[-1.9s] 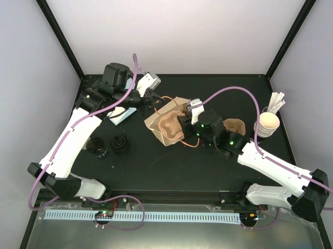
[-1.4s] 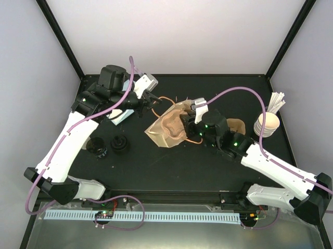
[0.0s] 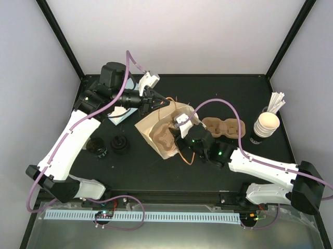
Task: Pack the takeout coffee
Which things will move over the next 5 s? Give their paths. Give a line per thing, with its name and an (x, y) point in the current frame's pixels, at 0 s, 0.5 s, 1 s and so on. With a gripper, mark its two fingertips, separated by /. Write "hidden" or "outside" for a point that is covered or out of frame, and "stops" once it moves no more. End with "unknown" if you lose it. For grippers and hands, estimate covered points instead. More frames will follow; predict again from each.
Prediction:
brown paper bag: (165, 129) (168, 132) (167, 134) (166, 140) (167, 142) (168, 148) (163, 149) (159, 151) (158, 154) (157, 156) (158, 148)
brown pulp cup carrier: (169, 133) (171, 135) (170, 136) (171, 142) (170, 144) (169, 148) (166, 154) (161, 156) (160, 159) (160, 160) (161, 152)
robot's left gripper: (169, 103)/(169, 103) (170, 103)/(170, 103) (171, 105)/(171, 105) (173, 110)/(173, 110) (173, 113)/(173, 113) (172, 115)/(172, 115) (166, 134)/(166, 134) (166, 142)/(166, 142) (166, 144)/(166, 144) (166, 142)/(166, 142) (166, 135)/(166, 135)
robot's right gripper: (169, 129)/(175, 125) (171, 132)/(177, 127) (174, 137)/(180, 133) (175, 143)/(181, 138) (172, 147)/(178, 141) (165, 168)/(168, 160) (166, 169)/(167, 161) (163, 164)/(162, 157) (159, 168)/(157, 161) (156, 164)/(155, 163) (161, 160)/(161, 159)

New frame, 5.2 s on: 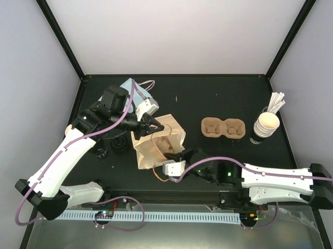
brown paper bag: (158, 141) (159, 132) (155, 122) (147, 111) (151, 113) (154, 115) (152, 112) (150, 110) stops
brown pulp cup carrier: (164, 145) (172, 138) (191, 126) (186, 145) (180, 155) (174, 166) stops
robot's left gripper: (163, 128)/(163, 128) (162, 115)/(162, 115) (152, 94)/(152, 94) (140, 82)/(140, 82) (141, 84)/(141, 84) (142, 87)/(142, 87) (136, 83)/(136, 83) stops
robot's right gripper: (166, 156)/(166, 156) (177, 144)/(177, 144) (194, 136)/(195, 136) (185, 154)/(185, 154) (178, 167)/(178, 157) (171, 155)/(178, 143) (170, 162)/(183, 149) (170, 166)/(183, 153) (169, 166)/(181, 154) (170, 168)/(181, 157) (171, 169)/(180, 159)

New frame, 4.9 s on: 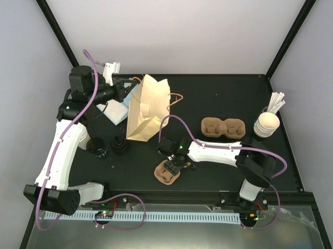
brown paper bag: (149, 108) (148, 108) (150, 110) (152, 112) (154, 114) (156, 119) (156, 124) (155, 124) (156, 125) (158, 126) (160, 127)
brown pulp cup carrier: (174, 166) (174, 166) (176, 159) (178, 151) (180, 143) (175, 130) (169, 120) (168, 124) (168, 122) (170, 122) (171, 123)
robot's left gripper: (135, 82)/(135, 82) (135, 82)/(135, 82) (136, 83)/(136, 83) (138, 84)/(138, 84) (143, 87)/(143, 87) (150, 94)/(150, 94) (152, 97)/(152, 97) (154, 99)/(154, 99) (156, 100)/(156, 100) stops
robot's right gripper: (171, 169)/(180, 159) (170, 169)/(178, 160) (171, 167)/(177, 161) (173, 159)/(178, 154) (177, 140)/(182, 134) (179, 116)/(185, 111) (167, 117)/(171, 112) (165, 121)/(169, 117) (168, 118)/(171, 114) (166, 119)/(169, 116) (170, 118)/(173, 115)

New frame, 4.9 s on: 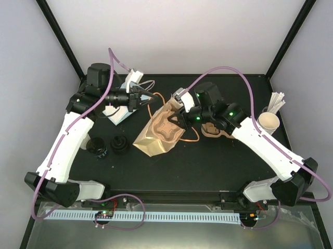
brown paper bag: (160, 127) (161, 126) (163, 126) (164, 128) (165, 130) (168, 134) (170, 135) (170, 135) (168, 137) (166, 139) (166, 140)
brown pulp cup carrier: (171, 122) (175, 125) (174, 128) (172, 131) (170, 133) (171, 136) (171, 137) (171, 138) (169, 140) (167, 142) (167, 143)
robot's left gripper: (157, 98)/(157, 98) (160, 101)/(160, 101) (162, 102)/(162, 102) (170, 103)/(170, 103) (174, 106)/(174, 106) (176, 106)/(176, 106) (175, 107)/(176, 111) (141, 90)/(152, 98) (129, 99)/(135, 98) (142, 114)/(143, 114) (146, 125)/(146, 125)
robot's right gripper: (169, 119)/(172, 116) (174, 120)/(177, 118) (172, 124)/(175, 121) (167, 129)/(171, 126) (168, 125)/(172, 122) (170, 134)/(173, 132) (171, 133)/(174, 131) (171, 135)/(175, 132) (169, 136)/(172, 133) (166, 138)/(169, 136) (164, 139)/(167, 136)

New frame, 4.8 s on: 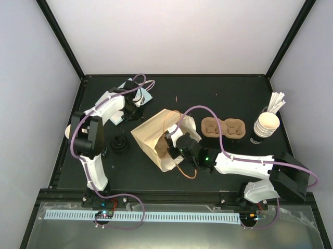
brown paper bag: (165, 139) (167, 141) (168, 144) (170, 144) (170, 144) (173, 145) (175, 146) stops
brown pulp cup carrier: (167, 143) (168, 144) (168, 145) (169, 145) (168, 145) (170, 146) (173, 147) (175, 148) stops
robot's left gripper: (142, 120)/(142, 120) (151, 124)/(151, 124) (155, 124)/(155, 124) (157, 125)/(157, 125) (158, 125)/(158, 125) (158, 125)/(158, 125) (158, 126)/(158, 126) (147, 110)/(160, 111) (140, 107)/(155, 112) (163, 115)/(172, 129) (176, 123)/(177, 125)
robot's right gripper: (165, 139)/(169, 136) (163, 139)/(166, 137) (164, 142)/(168, 139) (165, 141)/(168, 139) (163, 139)/(168, 137) (164, 148)/(174, 140) (166, 155)/(175, 145) stops

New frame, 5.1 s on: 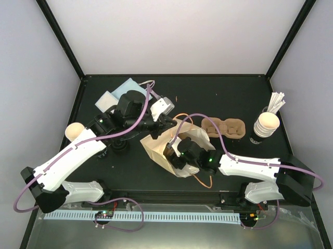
brown paper bag: (176, 147) (177, 148) (176, 153) (174, 161) (173, 162) (173, 158) (171, 157) (170, 158) (170, 157) (170, 150) (169, 152)
brown pulp cup carrier: (175, 148) (174, 147) (173, 152) (172, 160) (171, 161) (172, 156) (169, 154) (169, 155) (169, 155) hidden hidden
robot's left gripper: (176, 123)/(176, 124) (170, 125)/(170, 125) (166, 129)/(166, 129) (164, 135)/(164, 135) (164, 145)/(164, 145) (165, 127)/(165, 127) (168, 120)/(168, 120) (163, 140)/(163, 140) stops
robot's right gripper: (166, 156)/(175, 147) (168, 154)/(178, 142) (168, 163)/(173, 148) (166, 177)/(165, 164) (168, 166)/(168, 159) (170, 158)/(171, 151) (168, 161)/(168, 154) (170, 164)/(171, 155) (169, 158)/(169, 151) (169, 146)/(169, 146) (166, 151)/(166, 151)

